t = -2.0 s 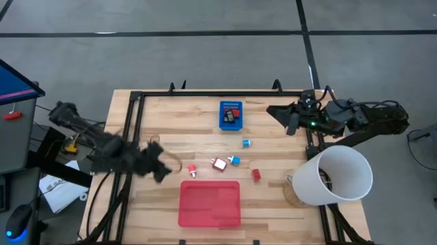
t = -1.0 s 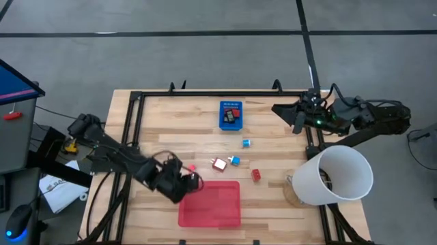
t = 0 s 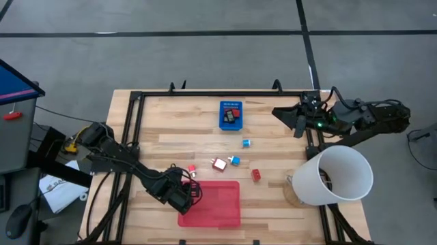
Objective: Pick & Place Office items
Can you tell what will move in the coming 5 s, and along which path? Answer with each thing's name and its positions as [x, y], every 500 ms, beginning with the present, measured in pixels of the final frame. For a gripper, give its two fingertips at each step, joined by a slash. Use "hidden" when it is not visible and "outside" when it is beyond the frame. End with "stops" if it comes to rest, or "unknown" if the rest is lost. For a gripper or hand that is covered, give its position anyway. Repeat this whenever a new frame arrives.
black and white charger: [195, 191] [201, 190] [207, 190] [212, 190] stops
robot's left gripper: [181, 190]/[189, 190] [186, 174]/[190, 175] [188, 153]/[193, 160] [204, 152]/[197, 161] [191, 165]/[184, 171] [195, 167]/[187, 174] [196, 170]/[190, 176] [195, 174]/[192, 177] [195, 165]/[195, 166] [197, 163]/[194, 167] [199, 162]/[196, 168]
robot's right gripper: [273, 111]/[274, 109] [273, 109]/[275, 106] [277, 107]/[278, 104] [281, 102]/[283, 99] [284, 98]/[286, 96] [283, 97]/[285, 95] [282, 97]/[284, 95] stops

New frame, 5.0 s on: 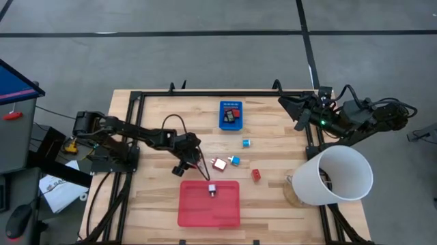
small pink and white charger: [197, 165] [197, 164] [198, 162] [204, 161] [199, 179] [197, 193] [201, 197] stops
robot's left gripper: [199, 162]/[196, 168] [199, 164]/[196, 170] [203, 158]/[201, 164] [212, 161]/[211, 167] [208, 179]/[209, 185] [197, 191]/[198, 197] [202, 191]/[203, 199] [208, 179]/[208, 187] [217, 145]/[216, 153] [237, 154]/[234, 162] [240, 160]/[237, 168]

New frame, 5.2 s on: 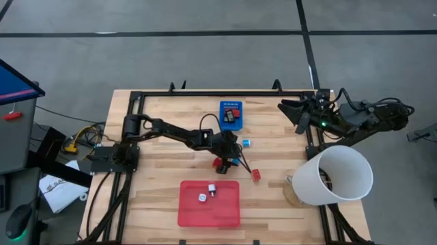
blue cube charger: [234, 161] [234, 161] [231, 146] [200, 160] [196, 183] [205, 189] stops
robot's left gripper: [240, 157]/[238, 166] [239, 158]/[237, 165] [235, 146]/[234, 152] [198, 160]/[197, 166] [202, 183]/[200, 190] [209, 187]/[207, 193] [209, 186]/[207, 194] [210, 183]/[208, 191] [193, 149]/[194, 156] [187, 135]/[189, 143] [187, 136]/[189, 144]
robot's right gripper: [279, 104]/[282, 101] [279, 104]/[282, 101] [279, 104]/[282, 101] [281, 101]/[285, 97] [279, 99]/[284, 96] [279, 101]/[283, 97] [279, 101]/[283, 97] [278, 102]/[283, 98] [264, 115]/[269, 110] [249, 130]/[252, 125] [249, 147]/[250, 139]

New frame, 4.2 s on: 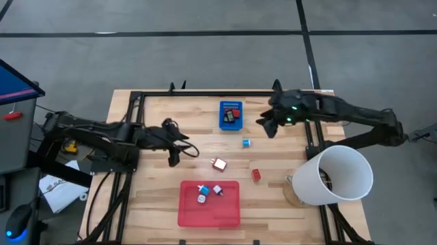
rounded blue charger: [247, 143] [247, 143] [247, 143] [247, 143] [247, 144] [244, 147] [237, 150] [229, 153] [227, 148] [227, 146] [222, 154]
robot's left gripper: [190, 139]/[191, 147] [187, 135]/[190, 143] [186, 137]/[189, 145] [186, 138]/[188, 146] [186, 138]/[188, 145] [186, 138]/[188, 145] [185, 146]/[186, 154] [209, 139]/[210, 150] [224, 141]/[224, 152] [230, 142]/[228, 153] [230, 144]/[229, 151]
robot's right gripper: [257, 120]/[261, 115] [251, 140]/[253, 134] [249, 146]/[250, 138] [246, 148]/[246, 139] [246, 147]/[247, 139] [245, 147]/[246, 142] [235, 155]/[235, 152] [230, 156]/[229, 153] [229, 150]/[228, 148] stops

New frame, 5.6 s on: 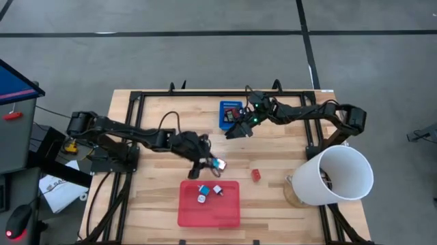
rounded blue charger: [216, 163] [208, 186] [209, 193] [210, 192] [212, 192] stops
robot's left gripper: [217, 161]/[216, 167] [206, 185]/[203, 191] [211, 194]/[209, 199] [214, 186]/[210, 198] [209, 174]/[207, 183] [196, 169]/[197, 169] [190, 179]/[190, 179] [193, 161]/[194, 162] [191, 142]/[194, 150] stops
robot's right gripper: [226, 138]/[225, 135] [228, 137]/[228, 133] [230, 140]/[231, 136] [232, 143]/[234, 139] [242, 158]/[244, 152] [242, 156]/[244, 149] [242, 156]/[244, 149] [245, 154]/[250, 148] [253, 154]/[262, 149] [252, 169]/[261, 164] [251, 175]/[261, 170]

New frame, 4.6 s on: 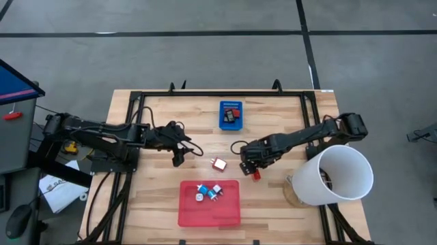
flat red charger block: [255, 175] [257, 174] [256, 171] [247, 148] [229, 135] [218, 131] [215, 131] [212, 131] stops
robot's left gripper: [191, 140]/[194, 149] [192, 140]/[194, 149] [192, 140]/[194, 149] [195, 145]/[196, 155] [209, 130]/[208, 137] [207, 122]/[210, 137] [206, 124]/[208, 142] [202, 128]/[204, 146] [206, 126]/[209, 144] [212, 125]/[216, 144] [214, 125]/[217, 137]
robot's right gripper: [251, 170]/[261, 166] [252, 175]/[261, 171] [254, 176]/[257, 174] [244, 149]/[247, 147] [228, 133]/[230, 133] [219, 130]/[219, 130] [213, 131]/[213, 132] stops

